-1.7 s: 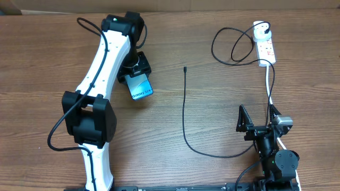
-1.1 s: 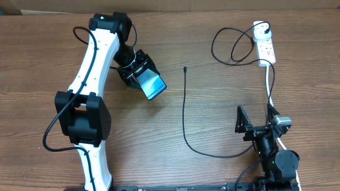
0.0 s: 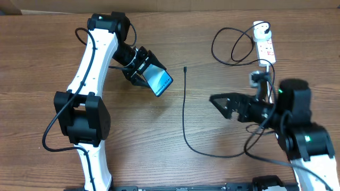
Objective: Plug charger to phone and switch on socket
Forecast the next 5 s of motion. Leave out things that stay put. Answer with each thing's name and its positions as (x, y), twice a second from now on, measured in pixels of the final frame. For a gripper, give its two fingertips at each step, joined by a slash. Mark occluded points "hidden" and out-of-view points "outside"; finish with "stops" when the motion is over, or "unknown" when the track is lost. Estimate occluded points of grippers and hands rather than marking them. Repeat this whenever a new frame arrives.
blue-screen Galaxy phone: (156, 79) (158, 75) (159, 73) (162, 74) (168, 76) (171, 77) (171, 77) (171, 83) (181, 78) (193, 66) (190, 62)
robot's left gripper: (152, 84)/(163, 71) (155, 81)/(165, 67) (156, 79)/(165, 65) (158, 80)/(168, 65) (163, 82)/(174, 68) (166, 84)/(177, 69) (166, 84)/(177, 69) (172, 75)/(174, 74) (166, 72)/(169, 67) (160, 62)/(164, 51) (154, 58)/(159, 50)
robot's right gripper: (211, 99)/(229, 99) (179, 92)/(203, 95) (167, 85)/(185, 89) (167, 77)/(180, 81) (168, 77)/(178, 81) (171, 77)/(178, 79) (172, 78)/(176, 79) (174, 83)/(174, 83) (183, 82)/(183, 82) (199, 67)/(199, 67) (200, 64)/(200, 64)

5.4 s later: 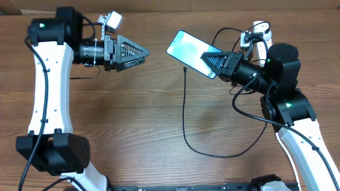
blue-screen Galaxy phone: (194, 54) (178, 44) (173, 43) (168, 41) (165, 38) (162, 36) (160, 38) (161, 35) (165, 31) (163, 30) (161, 30)
robot's left gripper: (144, 58)/(146, 52) (148, 54)/(147, 50) (153, 50)/(155, 46) (162, 49)/(165, 43) (160, 41)/(164, 35) (160, 35)/(163, 28) (159, 37)/(162, 24) (161, 34)/(165, 23) (169, 36)/(174, 26) (167, 33)/(172, 25) (167, 28)/(171, 20)
robot's right gripper: (204, 57)/(204, 57) (187, 47)/(187, 47) (179, 46)/(180, 46) (174, 45)/(174, 45) (169, 44)/(169, 44) (166, 43)/(166, 43) (164, 44)/(164, 44) (166, 40)/(166, 40) (171, 36)/(171, 36) (166, 38)/(166, 38) (156, 44)/(156, 44)

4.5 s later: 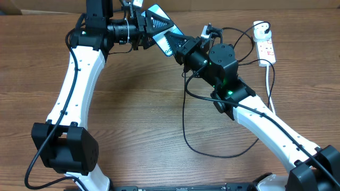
blue-screen Galaxy phone: (163, 30) (161, 30) (158, 30) (159, 32) (161, 33) (158, 39) (153, 54) (155, 71) (163, 80) stops
robot's left gripper: (167, 33)/(172, 25) (167, 28)/(171, 20) (167, 25)/(168, 23) (167, 25)/(168, 24) (169, 24)/(169, 24) (165, 23)/(165, 23) (162, 45)/(162, 45) (166, 65)/(166, 65) (174, 75)/(174, 75) stops
robot's right gripper: (166, 38)/(166, 38) (156, 44)/(156, 44) (154, 44)/(154, 44) (152, 46)/(153, 49) (139, 63)/(146, 69) (144, 82)/(154, 86) (175, 85)/(184, 89) (188, 79)/(192, 81) (185, 74)/(189, 75) (179, 74)/(183, 75) (178, 72)/(182, 73)

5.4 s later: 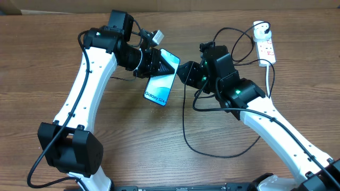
blue-screen Galaxy phone: (162, 77) (162, 77) (162, 77) (162, 76) (161, 75) (161, 74) (138, 56) (130, 50) (128, 49) (129, 50) (131, 52)
robot's left gripper: (173, 72)/(173, 72) (173, 73)/(173, 73) (172, 73)/(172, 73) (172, 72)/(172, 72) (172, 71)/(172, 71) (171, 69)/(171, 69) (147, 48)/(147, 48) (138, 42)/(138, 42) (133, 38)/(133, 38) (137, 45)/(137, 45) (140, 45)/(140, 45)
robot's right gripper: (177, 69)/(181, 71) (176, 67)/(179, 69) (174, 67)/(178, 68) (172, 74)/(176, 75) (171, 73)/(175, 74) (173, 79)/(177, 80) (190, 85)/(197, 86) (188, 67)/(197, 67) (182, 67)/(189, 67) (184, 75)/(189, 74) (182, 71)/(187, 70)

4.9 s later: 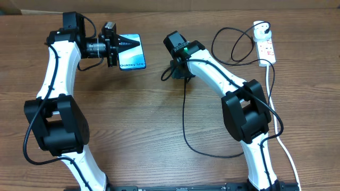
blue-screen Galaxy phone: (131, 52) (132, 53) (132, 53) (132, 53) (132, 53) (132, 53) (133, 52) (138, 51) (142, 49) (144, 50) (146, 50)
black charger cable plug: hidden hidden hidden hidden hidden (178, 82) (171, 85) (164, 88) (158, 92) (155, 87) (152, 82)
robot's left gripper: (139, 45)/(139, 45) (140, 46)/(140, 46) (140, 46)/(140, 46) (140, 46)/(140, 46) (140, 46)/(140, 46) (140, 46)/(140, 46) (140, 46)/(140, 46) (142, 44)/(142, 44) (151, 40)/(151, 40) (153, 41)/(153, 41) (155, 42)/(155, 42)
robot's right gripper: (182, 72)/(187, 71) (187, 67)/(192, 66) (184, 72)/(189, 72) (183, 71)/(188, 71) (186, 72)/(186, 72) (179, 89)/(179, 89) (173, 91)/(173, 91) (170, 93)/(170, 93) (160, 98)/(160, 98) (156, 90)/(156, 90) (155, 87)/(155, 87)

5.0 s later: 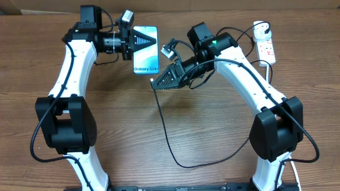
blue-screen Galaxy phone: (146, 50) (148, 50) (148, 49) (147, 48) (147, 46) (146, 44) (145, 42) (145, 40) (145, 38) stops
black charger cable plug: (152, 82) (152, 80) (151, 79) (150, 77) (150, 75) (149, 73) (148, 71) (147, 69) (147, 68) (147, 66) (148, 65)
robot's left gripper: (155, 42)/(155, 42) (157, 42)/(157, 42) (157, 40)/(157, 40) (157, 40)/(157, 40) (157, 38)/(157, 38) (156, 36)/(156, 36) (155, 35)/(155, 35) (154, 33)/(154, 33) (155, 30)/(155, 30) stops
robot's right gripper: (155, 87)/(155, 87) (154, 85)/(154, 85) (153, 84)/(153, 84) (152, 82)/(153, 82) (152, 81)/(152, 81) (151, 78)/(151, 78) (150, 76)/(150, 76) (149, 74)/(149, 74) (149, 73)/(149, 73) (150, 71)/(150, 71) (150, 69)/(150, 69)

